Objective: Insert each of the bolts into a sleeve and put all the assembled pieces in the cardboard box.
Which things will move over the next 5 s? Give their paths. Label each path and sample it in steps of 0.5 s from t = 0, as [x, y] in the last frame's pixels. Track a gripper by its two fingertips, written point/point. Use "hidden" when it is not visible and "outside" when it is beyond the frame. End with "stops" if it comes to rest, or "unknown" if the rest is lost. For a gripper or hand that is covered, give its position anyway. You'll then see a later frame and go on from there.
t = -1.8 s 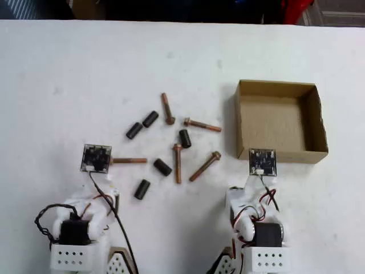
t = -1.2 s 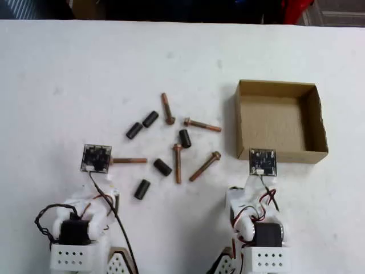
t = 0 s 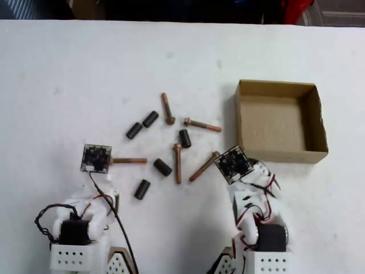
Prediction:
right gripper: [241, 161]/[250, 158] [244, 150]/[263, 140] [223, 145]/[243, 136] [202, 140]/[223, 131] [181, 136]/[203, 126] [180, 138]/[202, 128] [179, 139]/[200, 130] [176, 140]/[198, 131] [177, 139]/[196, 132] [180, 139]/[195, 134] [183, 139]/[194, 135]

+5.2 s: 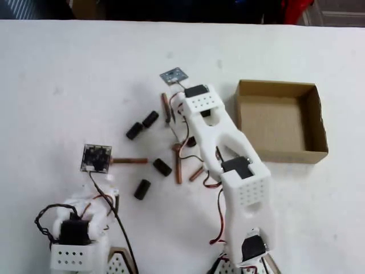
black cylindrical sleeve: [189, 138] [192, 131] hidden hidden hidden hidden hidden hidden hidden hidden [219, 156]
left gripper: [100, 184]/[104, 184] [100, 184]/[104, 184] [100, 184]/[104, 184] [100, 184]/[104, 184] [100, 184]/[104, 184] [100, 184]/[104, 184] [100, 183]/[104, 184] [96, 170]/[100, 170] [90, 152]/[95, 154] [98, 138]/[103, 140] [127, 129]/[131, 131]
right gripper: [184, 139]/[194, 135] [186, 132]/[196, 128] [194, 126]/[204, 120] [200, 145]/[209, 139] [205, 161]/[215, 155] [202, 163]/[211, 157] [198, 163]/[208, 157] [200, 162]/[210, 156] [203, 161]/[213, 155] [207, 158]/[218, 153] [213, 154]/[223, 150]

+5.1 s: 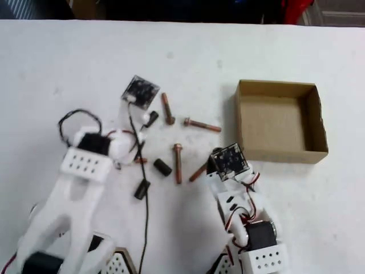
black cylindrical sleeve: [219, 156] [221, 156] [224, 156] [226, 155] [226, 155] [226, 155] [226, 155] [226, 155] [226, 155] [221, 157] [209, 157]
copper-coloured bolt: [178, 163] [178, 163] [178, 163] [178, 163] [178, 163] [177, 163] [175, 163] [172, 161] [168, 139] [145, 118] [129, 132]
black cylindrical sleeve: [163, 167] [163, 167] [163, 167] [163, 167] [163, 167] [162, 168] [162, 168] [159, 168] [155, 166] stops
left gripper: [132, 127]/[137, 129] [145, 135]/[156, 136] [158, 143]/[175, 143] [168, 150]/[190, 149] [167, 152]/[190, 150] [169, 152]/[186, 152] [171, 152]/[180, 153] [171, 151]/[178, 153] [167, 128]/[174, 130] [144, 108]/[153, 111] [124, 125]/[136, 128]
right gripper: [214, 153]/[224, 150] [216, 153]/[227, 149] [219, 152]/[229, 149] [221, 152]/[231, 148] [221, 152]/[231, 148] [221, 152]/[231, 148] [221, 152]/[231, 148] [221, 152]/[231, 148] [221, 152]/[231, 148] [215, 155]/[225, 151] [202, 156]/[213, 150]

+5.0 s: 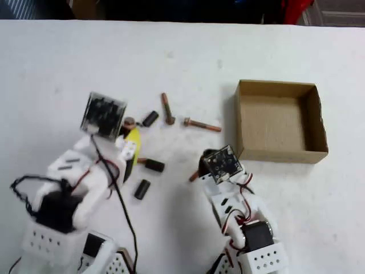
black cylindrical sleeve: [209, 157] [188, 156] [177, 153] [167, 149] stops
copper-coloured bolt: [129, 132] [128, 130] [132, 123] [136, 116] [147, 106] [160, 113] [158, 118] [159, 122] [161, 126] [163, 131] [165, 137]
left gripper: [124, 125]/[136, 128] [121, 121]/[134, 124] [123, 114]/[137, 117] [125, 107]/[140, 109] [138, 94]/[152, 97] [152, 100]/[167, 104] [149, 106]/[164, 110] [150, 111]/[164, 115] [152, 114]/[167, 118] [154, 120]/[169, 124] [156, 126]/[170, 130]
right gripper: [202, 156]/[213, 150] [180, 153]/[190, 146] [169, 150]/[180, 143] [159, 148]/[171, 139] stops

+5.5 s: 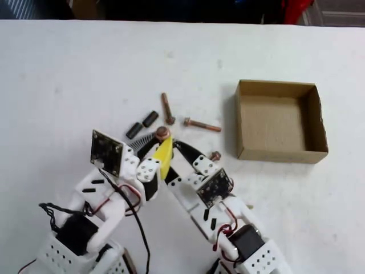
black cylindrical sleeve: [168, 150] [168, 150] [167, 150] [169, 149] [171, 150] [173, 151] [175, 151] [179, 150] [198, 147] [221, 143] [249, 114]
copper-coloured bolt: [167, 143] [168, 144] [168, 148] [171, 151] [172, 152] [174, 152] [176, 152] [180, 151] [199, 147] [221, 143] [249, 118]
left gripper: [158, 132]/[172, 136] [160, 132]/[174, 138] [159, 136]/[184, 145] [153, 128]/[190, 148] [119, 120]/[138, 128] [87, 137]/[90, 138] [93, 150]/[96, 151] [98, 168]/[102, 168] [100, 177]/[104, 177] [100, 184]/[104, 184] [100, 184]/[104, 184]
right gripper: [160, 149]/[172, 140] [160, 149]/[172, 140] [159, 148]/[171, 139] [161, 147]/[173, 138] [162, 148]/[174, 140] [165, 148]/[177, 140] [167, 149]/[179, 140] [171, 147]/[183, 139] [191, 142]/[203, 135] [214, 136]/[228, 131] [241, 110]/[254, 108]

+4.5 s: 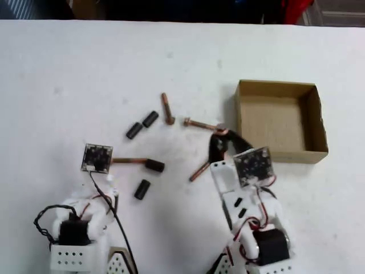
black cylindrical sleeve: [221, 143] [249, 114] hidden [257, 116] [252, 121] [251, 118] [245, 116] stops
copper-coloured bolt: [221, 143] [249, 118] [260, 112] [258, 119] [252, 126] [252, 124] [245, 122] stops
left gripper: [100, 184]/[104, 184] [100, 184]/[104, 184] [100, 184]/[104, 184] [100, 184]/[104, 184] [100, 184]/[104, 184] [100, 184]/[104, 184] [100, 184]/[104, 184] [100, 184]/[104, 184] [95, 184]/[99, 184] [81, 186]/[85, 186] [64, 190]/[68, 188]
right gripper: [214, 136]/[228, 131] [241, 110]/[254, 108] [254, 106]/[266, 105] [252, 112]/[263, 112] [246, 118]/[258, 117] [245, 110]/[262, 108] [231, 101]/[249, 97] [176, 133]/[189, 118] [164, 165]/[169, 145] [158, 173]/[161, 153] [151, 175]/[154, 155]

